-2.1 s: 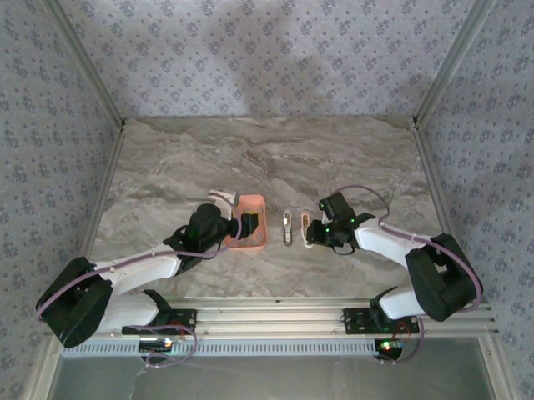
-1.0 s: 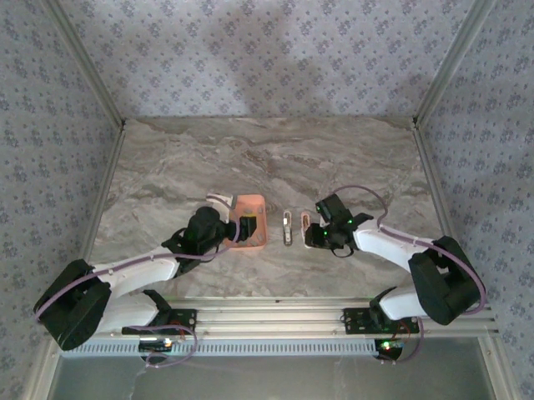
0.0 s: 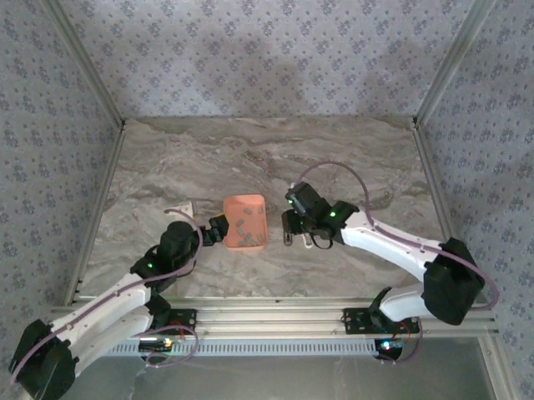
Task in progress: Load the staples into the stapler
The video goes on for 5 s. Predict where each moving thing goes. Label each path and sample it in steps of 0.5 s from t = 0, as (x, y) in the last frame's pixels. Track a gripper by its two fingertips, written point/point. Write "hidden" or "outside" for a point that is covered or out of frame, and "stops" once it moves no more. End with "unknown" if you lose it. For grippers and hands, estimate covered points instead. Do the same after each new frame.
robot's left gripper: (196, 219)/(222, 215) (182, 222)/(209, 217) (173, 228)/(199, 219) (171, 229)/(197, 221) (170, 229)/(196, 221) (170, 229)/(195, 220) (170, 229)/(195, 220) (170, 229)/(195, 220) (182, 232)/(205, 224) (207, 222)/(231, 220) (211, 218)/(235, 215)
robot's right gripper: (288, 220)/(298, 219) (255, 218)/(265, 214) (240, 222)/(250, 217) (245, 220)/(254, 214) (246, 214)/(255, 209) (246, 211)/(255, 206) (248, 209)/(253, 207) (249, 209)/(252, 207) (258, 205)/(262, 203) (295, 220)/(299, 219) (304, 231)/(308, 231)

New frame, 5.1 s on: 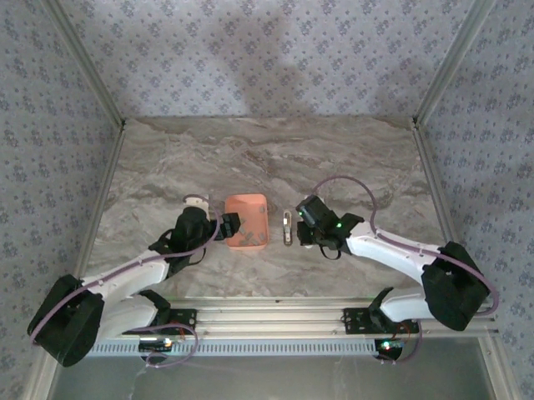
robot's right gripper: (303, 231)/(307, 231) (290, 234)/(294, 234) (285, 234)/(289, 234) stops

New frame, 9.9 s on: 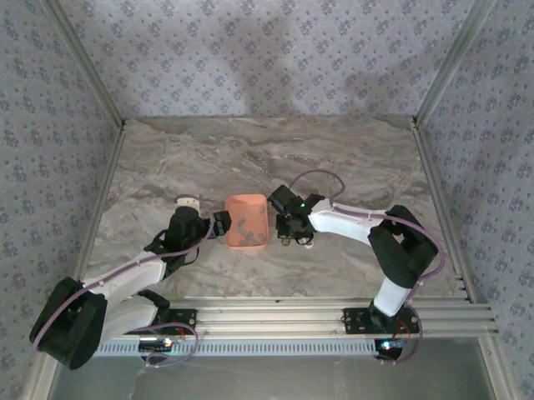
robot's left gripper: (200, 218)/(225, 214) (200, 218)/(225, 214) (205, 217)/(229, 214) (214, 211)/(238, 209) stops
robot's right gripper: (287, 232)/(290, 232) (286, 229)/(289, 229) (303, 225)/(306, 225) (327, 226)/(331, 228) (314, 236)/(320, 240) (311, 236)/(315, 240) (313, 236)/(315, 238) (312, 235)/(317, 240) (312, 237)/(314, 240) (313, 235)/(314, 236) (311, 235)/(316, 241)

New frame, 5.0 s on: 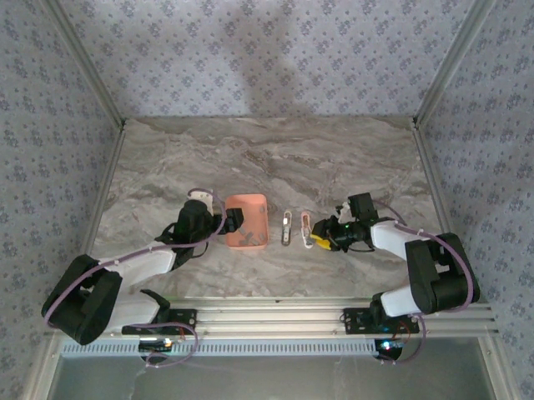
robot's left gripper: (215, 212)/(239, 210) (215, 212)/(239, 210) (215, 212)/(239, 211) (216, 212)/(240, 211) (216, 212)/(240, 211) (215, 210)/(239, 209) (214, 211)/(239, 210) (214, 211)/(239, 210) (214, 211)/(239, 210) (232, 209)/(253, 222) (267, 217)/(277, 241)
robot's right gripper: (311, 235)/(316, 241) (310, 237)/(314, 242) (310, 237)/(312, 240) (311, 235)/(312, 236) (305, 231)/(312, 234) (306, 241)/(313, 240) (306, 238)/(311, 238) (306, 240)/(310, 239) (307, 236)/(309, 236) (306, 230)/(308, 230) (292, 228)/(293, 228)

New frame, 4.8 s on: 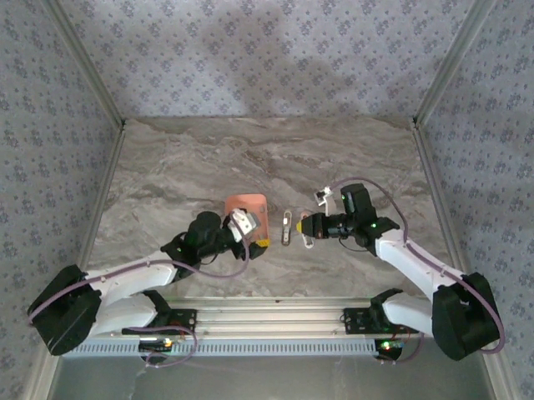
robot's left gripper: (256, 218)/(268, 239) (275, 218)/(282, 242) (284, 221)/(288, 241) (286, 228)/(287, 243) (285, 233)/(286, 242) (284, 236)/(285, 244) (289, 255)/(290, 263) (294, 260)/(294, 268) (294, 261)/(294, 271) (285, 252)/(288, 268) (254, 216)/(270, 232)
robot's right gripper: (298, 227)/(299, 227) (289, 231)/(289, 231) (285, 237)/(285, 237) (284, 238)/(284, 238) (283, 238)/(284, 238) (289, 233)/(292, 234) (304, 243)/(310, 245) (314, 249)/(320, 252) (314, 249)/(321, 253) (313, 253)/(321, 255) (301, 257)/(310, 258)

